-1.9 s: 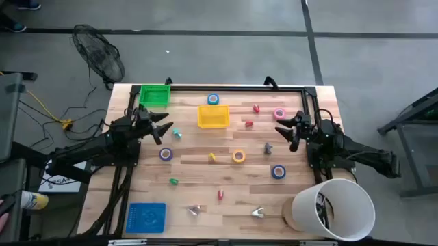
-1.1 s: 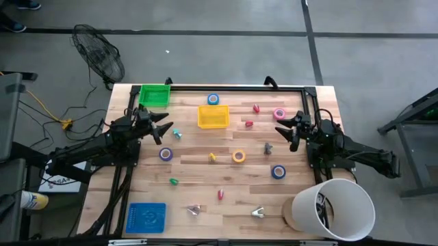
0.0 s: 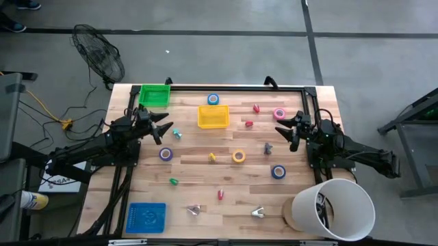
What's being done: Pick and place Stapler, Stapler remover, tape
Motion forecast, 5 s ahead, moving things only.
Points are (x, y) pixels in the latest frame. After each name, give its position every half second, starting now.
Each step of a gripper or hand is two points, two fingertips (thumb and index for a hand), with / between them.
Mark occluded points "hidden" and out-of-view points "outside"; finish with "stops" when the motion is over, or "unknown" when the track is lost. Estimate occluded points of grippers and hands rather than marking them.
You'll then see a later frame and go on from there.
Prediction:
pink tape roll: (279, 114) (279, 114) (279, 114) hidden hidden hidden hidden (279, 114) (279, 114) (276, 116) (260, 116)
human hand: outside outside outside outside outside outside outside (274, 245)/(283, 244) (274, 245)/(284, 243) (273, 245)/(283, 244) (265, 245)/(275, 244)
robot's right gripper: (275, 128)/(277, 122) (275, 127)/(277, 121) (275, 126)/(277, 121) (281, 119)/(286, 116) (271, 118)/(278, 115) (267, 119)/(274, 118) (270, 115)/(278, 113) (270, 117)/(277, 115) (273, 116)/(276, 116) (271, 119)/(272, 119) (252, 118)/(253, 117)

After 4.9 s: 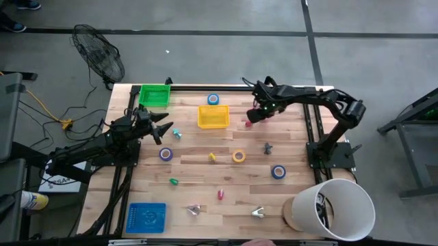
pink tape roll: (265, 116) (243, 114) (225, 114) hidden hidden (219, 120) stops
human hand: (265, 245)/(275, 244) outside outside outside outside outside outside (211, 243)/(222, 234) (207, 239)/(216, 226) (204, 236)/(213, 220) (205, 233)/(213, 218)
robot's right gripper: (257, 119)/(258, 118) (236, 117)/(237, 116) (222, 122)/(222, 121) (218, 120)/(218, 119) (216, 119)/(217, 118) (215, 120)/(217, 118) (210, 108)/(214, 104) (215, 95)/(220, 93) (213, 94)/(218, 92) (214, 99)/(219, 96) (214, 101)/(218, 99)

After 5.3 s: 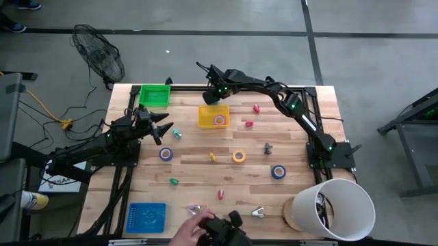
human hand: (206, 231)/(214, 217) (205, 232)/(214, 217) (204, 235)/(212, 219) (203, 234)/(211, 219) (203, 233)/(211, 218) (202, 233)/(211, 219) (200, 236)/(209, 222) (195, 241)/(205, 227) (194, 243)/(205, 230) (193, 245)/(205, 232) (197, 243)/(207, 229)
robot's right gripper: (215, 99)/(217, 98) (216, 98)/(217, 97) (211, 100)/(217, 98) (213, 102)/(218, 100) (212, 98)/(212, 98) (210, 99)/(214, 97) (207, 98)/(212, 96) (203, 99)/(208, 96) (197, 98)/(203, 96) (201, 103)/(207, 100) (211, 97)/(217, 94)

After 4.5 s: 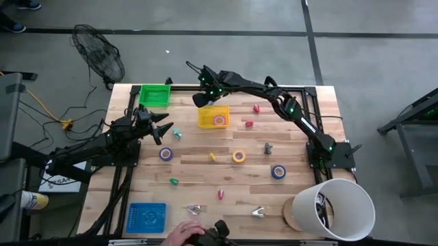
human hand: (193, 245)/(205, 232) (197, 243)/(207, 229) (200, 242)/(210, 227) (203, 242)/(212, 229) (204, 245)/(213, 243) outside outside outside outside outside outside
robot's left gripper: (169, 115)/(173, 123) (169, 115)/(173, 123) (169, 115)/(173, 123) (169, 115)/(173, 123) (169, 115)/(173, 123) (169, 115)/(173, 123) (169, 115)/(173, 123) (170, 115)/(172, 124) (176, 116)/(179, 125) (195, 105)/(198, 113) (200, 88)/(206, 92)
robot's right gripper: (201, 103)/(207, 100) (211, 97)/(217, 94) (210, 97)/(216, 95) (217, 98)/(222, 94) (236, 112)/(241, 108) (246, 125)/(251, 120) (256, 125)/(258, 118) (256, 123)/(259, 116) (257, 120)/(260, 113) stops

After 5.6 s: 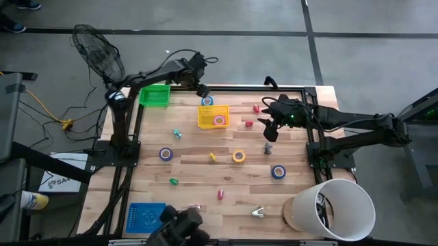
light blue tape roll: (207, 101) (207, 101) (206, 101) (204, 101) (202, 97) (206, 103) (206, 115) (205, 117) stops
robot's left gripper: (194, 87)/(202, 92) (196, 93)/(204, 97) (196, 96)/(204, 101) (198, 99)/(202, 101) (197, 95)/(198, 95) (207, 100)/(208, 100) (203, 110)/(203, 111) (203, 111)/(203, 112) (203, 111)/(204, 113) (204, 113)/(205, 115) (202, 108)/(205, 114)

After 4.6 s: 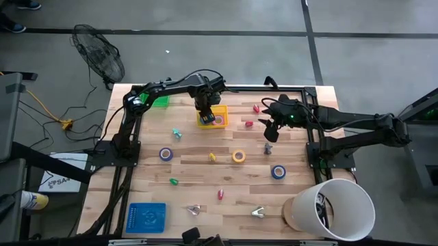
purple tape roll: (166, 154) (166, 154) (166, 154) (166, 154) (166, 154) (166, 155) (169, 152) (188, 136) (206, 120) stops
robot's left gripper: (204, 112)/(205, 115) (202, 106)/(205, 112) (186, 103)/(191, 110) (163, 135)/(170, 139) (165, 153)/(173, 157) (168, 156)/(175, 159) (170, 157)/(172, 159) (179, 149)/(180, 150) (204, 121)/(205, 123) (204, 117)/(204, 119) (207, 117)/(207, 119)

